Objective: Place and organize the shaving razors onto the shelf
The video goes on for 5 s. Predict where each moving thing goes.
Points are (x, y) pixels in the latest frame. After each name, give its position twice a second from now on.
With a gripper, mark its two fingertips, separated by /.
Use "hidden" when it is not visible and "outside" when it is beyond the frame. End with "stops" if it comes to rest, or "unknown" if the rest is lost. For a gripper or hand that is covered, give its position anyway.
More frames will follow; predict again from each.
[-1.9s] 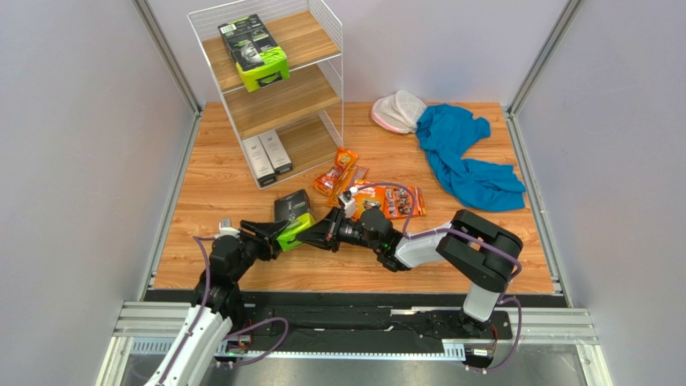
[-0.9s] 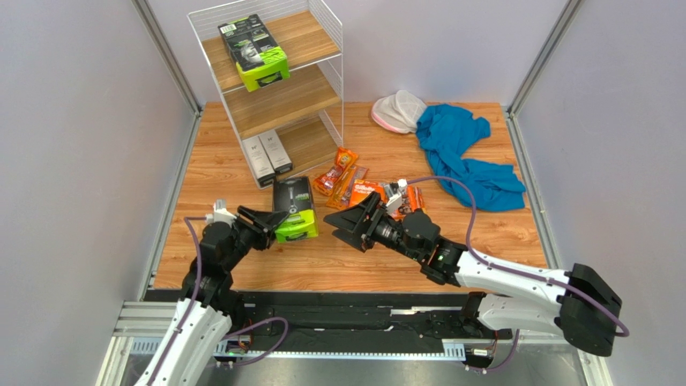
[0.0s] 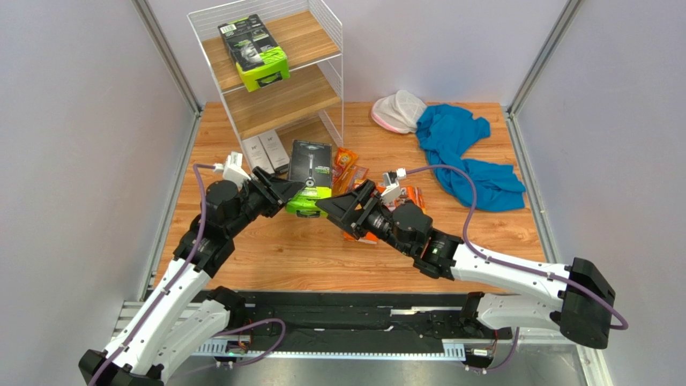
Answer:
black and green razor box: (310, 179) (312, 176) (315, 179) (314, 179) (316, 185) (315, 199) (318, 207) (320, 204) (325, 175) (334, 136) (337, 133)
robot's left gripper: (296, 190)/(303, 183) (297, 187)/(303, 180) (299, 188)/(306, 182) (299, 190)/(305, 185) (301, 195)/(311, 190) (296, 196)/(308, 195) (309, 193)/(315, 196) (307, 189)/(310, 190) (310, 167)/(314, 163) (318, 127)/(319, 122) (323, 128)/(324, 123)
robot's right gripper: (317, 203)/(328, 216) (316, 199)/(328, 214) (320, 194)/(329, 206) (320, 196)/(325, 202) (329, 196)/(335, 199) (326, 213)/(331, 210) (336, 234)/(338, 229) (340, 224)/(346, 218) (377, 195)/(381, 198) (369, 178)/(371, 186) (364, 162)/(363, 168)

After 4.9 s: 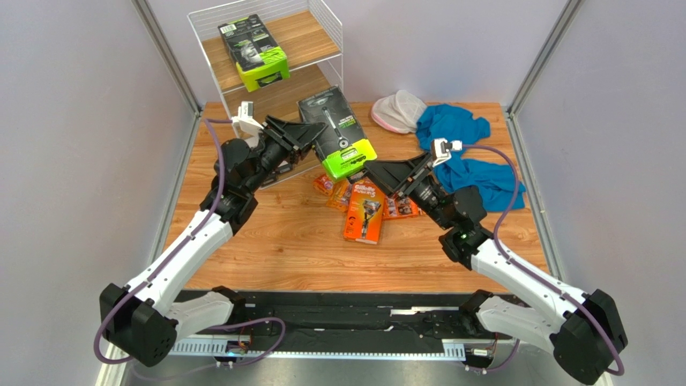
black and green razor box: (337, 133) (341, 135) (337, 138) (351, 138) (338, 99) (321, 61) (306, 45) (300, 39) stops
robot's left gripper: (322, 128)/(323, 123) (328, 130)/(329, 124) (322, 137)/(327, 126) (292, 148)/(306, 141) (275, 165)/(293, 159) (276, 172)/(294, 166) (279, 157)/(298, 153) (304, 103)/(304, 103) (327, 90)/(327, 90) (329, 59)/(329, 59) (331, 59)/(331, 59)
robot's right gripper: (365, 162)/(364, 168) (357, 160)/(356, 164) (354, 161)/(354, 165) (366, 159)/(368, 165) (359, 115)/(362, 121) (338, 77)/(342, 85) (321, 59)/(323, 69) (317, 50)/(319, 61) (315, 42)/(317, 57) (314, 43)/(317, 62) (320, 47)/(323, 66)

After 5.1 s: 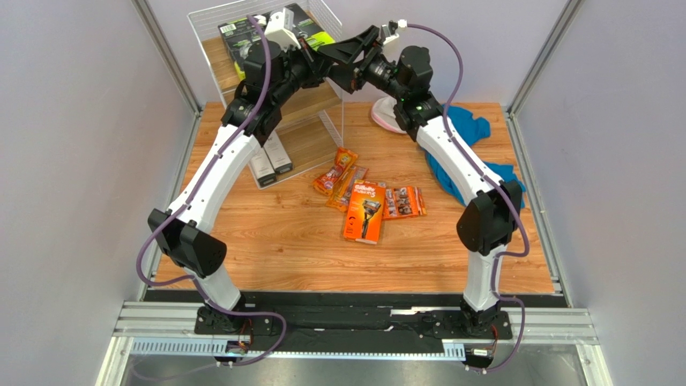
orange box with razor picture: (364, 211) (364, 211) (364, 211) (364, 211) (364, 211) (364, 211) (361, 209) (355, 207) (349, 212) (347, 218) (349, 208)
robot's left gripper: (330, 58)/(330, 58) (333, 79)/(336, 79) (321, 174)/(340, 176) (318, 208)/(336, 207) (318, 208)/(337, 208) (317, 209)/(335, 209) (317, 209)/(335, 209) (319, 214)/(337, 213) (328, 205)/(341, 205) (337, 204)/(340, 204) (339, 193)/(341, 192)
robot's right gripper: (322, 48)/(324, 67) (365, 105)/(369, 121) (390, 191)/(401, 207) (387, 210)/(401, 227) (377, 216)/(391, 232) (367, 218)/(373, 228) (365, 219)/(367, 223) (360, 207)/(361, 209) (359, 228)/(361, 229) (360, 233)/(361, 233) (365, 225)/(374, 227)

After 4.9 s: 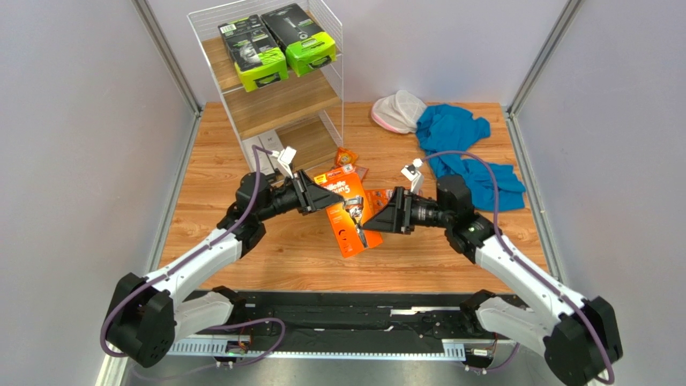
orange box with razor picture: (348, 211) (355, 182) (358, 176) (361, 176) (363, 179) (359, 175) (330, 146) (290, 121) (268, 105) (257, 102) (251, 103)
robot's left gripper: (339, 197)/(341, 196) (342, 171)/(344, 168) (347, 164)/(347, 161) (352, 168)/(352, 165) (341, 181)/(350, 171) (283, 193)/(307, 182) (264, 230)/(288, 219) (257, 244)/(281, 233) (258, 247)/(281, 236) stops
robot's right gripper: (363, 226)/(371, 227) (384, 217)/(389, 222) (382, 203)/(383, 208) (376, 201)/(376, 202) (378, 201)/(379, 202) (376, 199)/(377, 201) (345, 169)/(347, 171) (306, 134)/(306, 137) (283, 119)/(284, 122) (266, 116)/(268, 120) (258, 113)/(263, 122)

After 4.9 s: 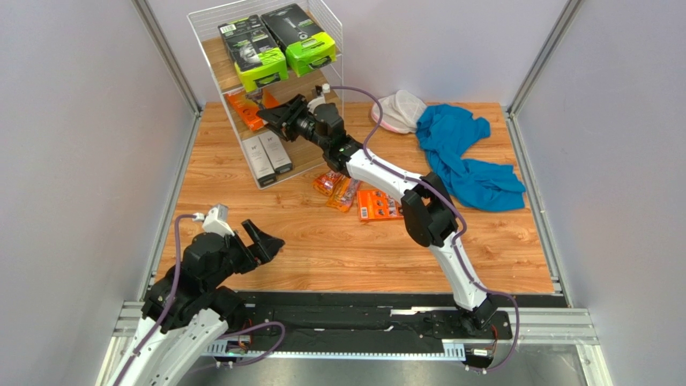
orange razor box with barcode: (391, 204) (391, 204) (391, 204) (391, 204) (391, 204) (391, 204) (390, 205) (386, 213) (385, 214) (381, 212) (381, 220)
robot's left gripper: (260, 251)/(282, 240) (261, 251)/(283, 242) (262, 251)/(284, 242) (289, 235)/(312, 229) (352, 190)/(376, 194) (378, 175)/(402, 179) (376, 185)/(398, 188) (364, 224)/(385, 226) (356, 224)/(379, 222) (366, 206)/(387, 201) (368, 208)/(387, 202)
robot's right gripper: (260, 113)/(263, 120) (256, 124)/(265, 140) (282, 154)/(294, 173) (353, 176)/(363, 196) (399, 199)/(408, 222) (402, 212)/(409, 236) (403, 207)/(409, 231) (397, 204)/(404, 227) (394, 214)/(406, 235) (384, 204)/(395, 222) (382, 212)/(389, 226)

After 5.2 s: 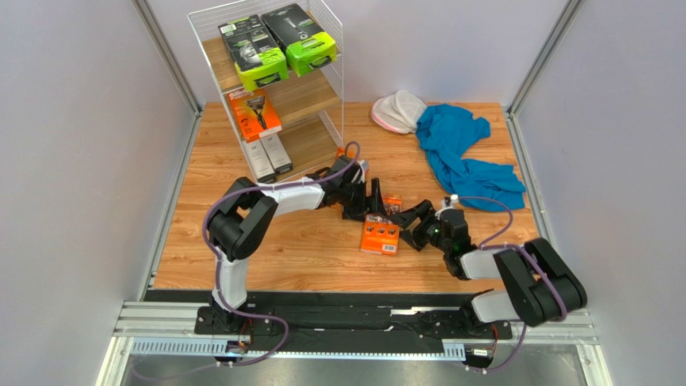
orange razor box with barcode: (383, 225) (387, 242) (384, 241) (377, 240) (369, 239) (371, 236) (366, 236) (367, 236) (370, 229) (369, 222) (362, 218)
robot's left gripper: (367, 221)/(388, 218) (369, 249)/(392, 244) (353, 236)/(376, 229) (349, 233)/(372, 225) (354, 228)/(376, 219) (358, 240)/(380, 232) (351, 237)/(373, 229) (349, 241)/(369, 232) (344, 231)/(362, 223) (354, 219)/(366, 215) (358, 220)/(366, 220)
robot's right gripper: (387, 216)/(396, 230) (386, 211)/(395, 223) (389, 228)/(405, 240) (378, 233)/(395, 246) (363, 243)/(374, 255) (382, 228)/(390, 236) (371, 226)/(378, 233) (372, 231)/(376, 235) (378, 227)/(381, 230) (376, 216)/(379, 219) (366, 216)/(369, 217)

